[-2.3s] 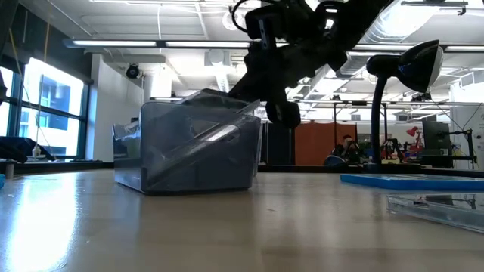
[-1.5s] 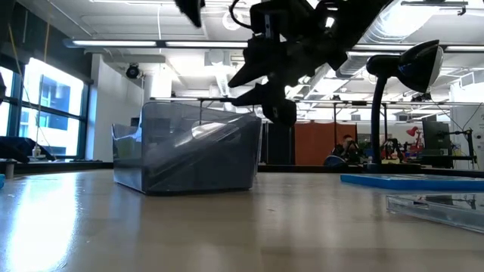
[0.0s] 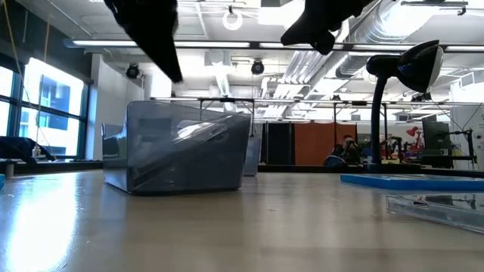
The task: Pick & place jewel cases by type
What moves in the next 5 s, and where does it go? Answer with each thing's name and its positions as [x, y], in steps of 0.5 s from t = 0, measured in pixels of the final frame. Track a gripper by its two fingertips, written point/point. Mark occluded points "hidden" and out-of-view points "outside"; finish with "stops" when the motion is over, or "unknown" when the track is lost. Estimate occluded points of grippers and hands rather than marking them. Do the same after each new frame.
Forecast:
translucent gray plastic bin: [177, 147] [177, 147] [177, 147] [177, 147] [177, 147] [177, 147] [174, 147] [159, 147] [149, 147] stops
clear CD jewel case: [182, 150] [182, 150] [182, 150] [182, 150] [182, 150] [182, 150] [179, 150] [163, 150] [151, 150] stops
clear CD jewel case: [458, 209] [458, 209] [458, 209] [455, 209] [451, 208] [408, 200] [357, 192] [357, 192] [357, 192] [357, 192] [349, 191]
robot's left gripper: [176, 81]/[176, 81] [153, 22]/[153, 22] [193, 34]/[193, 34] [234, 36]/[234, 36] [257, 41]/[257, 41] [326, 88]/[331, 69] [337, 134]/[356, 108] [318, 117]/[334, 75] [242, 137]/[239, 127] [326, 150]/[342, 157] [292, 175]/[302, 194]
robot's right gripper: [280, 54]/[280, 55] [334, 70]/[334, 70] [453, 39]/[453, 39] outside outside outside outside outside outside [387, 144]/[386, 144] [339, 165]/[339, 165]

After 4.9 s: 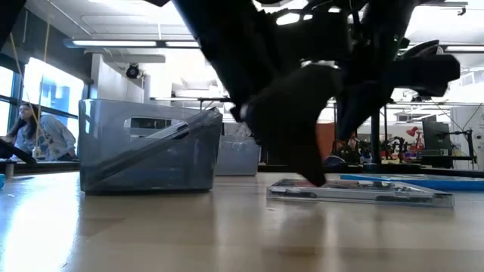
clear CD jewel case: [357, 192] [319, 188] [312, 187] [309, 189] [304, 189] [298, 190] [298, 190] [305, 190] [319, 191] [317, 193] [315, 194]
robot's left gripper: [304, 172]/[317, 190] [261, 164]/[265, 186] [263, 171]/[270, 184] [274, 180]/[281, 206] [246, 140]/[258, 142] [252, 158]/[307, 132] [257, 190]/[312, 177] [253, 194]/[303, 183] [289, 206]/[343, 188] [271, 222]/[341, 199] [247, 224]/[317, 204]
robot's right gripper: [336, 160]/[336, 160] [343, 189]/[343, 189] [343, 204]/[343, 204] [358, 210]/[358, 210] [348, 202]/[342, 200] [342, 204]/[316, 191] [363, 206]/[335, 194] [365, 217]/[335, 204] [365, 214]/[336, 206] [428, 212]/[382, 215] [392, 222]/[360, 212]

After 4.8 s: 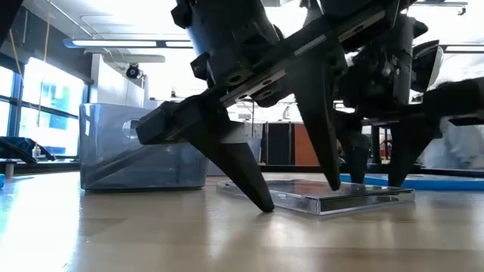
clear CD jewel case: [315, 194] [315, 194] [315, 194] [308, 181] [318, 176] [323, 161] [316, 130] [309, 133] [301, 136] [309, 134] [320, 134]
robot's left gripper: [245, 227]/[318, 208] [259, 221]/[324, 195] [278, 213]/[329, 185] [297, 165]/[351, 141] [282, 168]/[335, 148] [315, 118]/[367, 92] [325, 87]/[374, 61] [296, 117]/[343, 98] [285, 124]/[334, 106] [297, 121]/[319, 113] [300, 120]/[313, 116]
robot's right gripper: [389, 223]/[355, 214] [392, 228]/[358, 218] [383, 227]/[345, 218] [376, 227]/[341, 215] [384, 222]/[347, 210] [395, 226]/[356, 213] [391, 223]/[339, 206] [400, 218]/[337, 203] [408, 227]/[341, 210] [409, 229]/[341, 212] [444, 202]/[370, 184]

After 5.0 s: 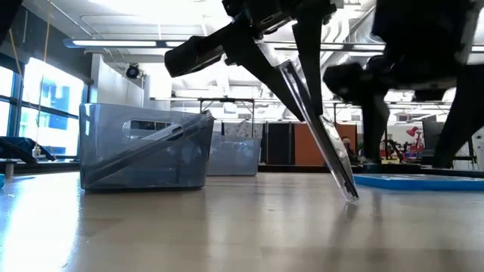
translucent gray plastic bin: [144, 147] [144, 147] [144, 147] [144, 147] [142, 147] [131, 148] [132, 148] [132, 148] [132, 148] [132, 148] [141, 149]
clear CD jewel case: [147, 150] [147, 150] [147, 150] [147, 150] [145, 150] [134, 150] [135, 150] [135, 150] [135, 150] [135, 150] [143, 151]
clear CD jewel case: [320, 134] [283, 81] [246, 27] [159, 34] [118, 84] [105, 125] [123, 121] [127, 129] [132, 138] [135, 143] [142, 143]
blue Blu-ray case: [2, 181] [2, 181] [2, 181] [2, 181] [2, 181] [2, 181] [2, 181] [2, 181] [2, 181] [3, 181] [42, 186]
robot's left gripper: [300, 120]/[313, 116] [293, 88]/[300, 85] outside outside [101, 54]/[107, 55] [101, 97]/[117, 99] [128, 86]/[156, 87] [201, 32]/[223, 24] outside outside outside
robot's right gripper: [444, 202]/[370, 184] [470, 57]/[401, 71] outside outside outside/[411, 1] outside outside/[439, 0] outside/[440, 1] outside/[437, 50] outside/[473, 50] outside

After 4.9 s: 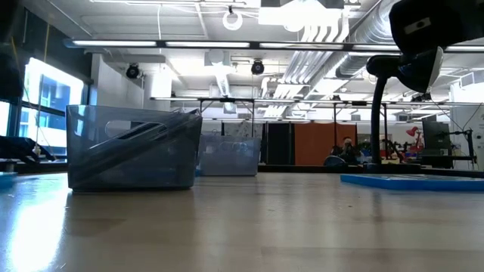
translucent gray plastic bin: [132, 148] [173, 152] [181, 153] stops
clear CD jewel case: [135, 150] [173, 152] [180, 153] stops
clear CD jewel case: [135, 143] [171, 144] [178, 144] stops
blue Blu-ray case: [5, 181] [190, 206] [257, 209] [272, 207] [284, 204] [301, 199] [313, 195] [350, 201] [369, 171] [377, 151] [432, 171]
robot's left gripper: outside [227, 209]/[283, 200] [317, 94]/[377, 63] [90, 86]/[142, 77] [116, 230]/[178, 221] [187, 206]/[236, 198] [224, 211]/[269, 210] [283, 210]/[334, 200] [308, 161]/[357, 142] [321, 121]/[364, 98] [280, 151]/[310, 143]
robot's right gripper: outside outside outside/[455, 108] [440, 165]/[373, 155] [399, 244]/[341, 214] [403, 245]/[346, 223] [402, 243]/[344, 211] outside/[398, 241] outside/[430, 251] outside/[427, 248] outside/[410, 237]

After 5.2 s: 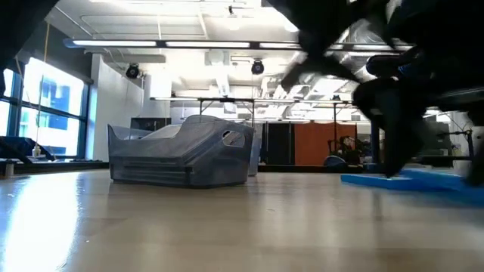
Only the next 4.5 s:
blue Blu-ray case: [465, 184] [464, 185] [463, 185] [463, 185] [463, 184] [458, 162] [446, 139] [386, 106] [246, 82] [231, 119]
robot's left gripper: [375, 101]/[402, 78] [334, 126]/[357, 112] [347, 133]/[369, 119] [384, 161]/[408, 142] [414, 181]/[442, 158] [451, 185]/outside [481, 148]/outside [383, 101]/[383, 100] [243, 86]/[243, 86] [230, 118]/[230, 118]
robot's right gripper: outside/[400, 214] [466, 241]/[391, 206] outside outside outside outside outside outside outside outside

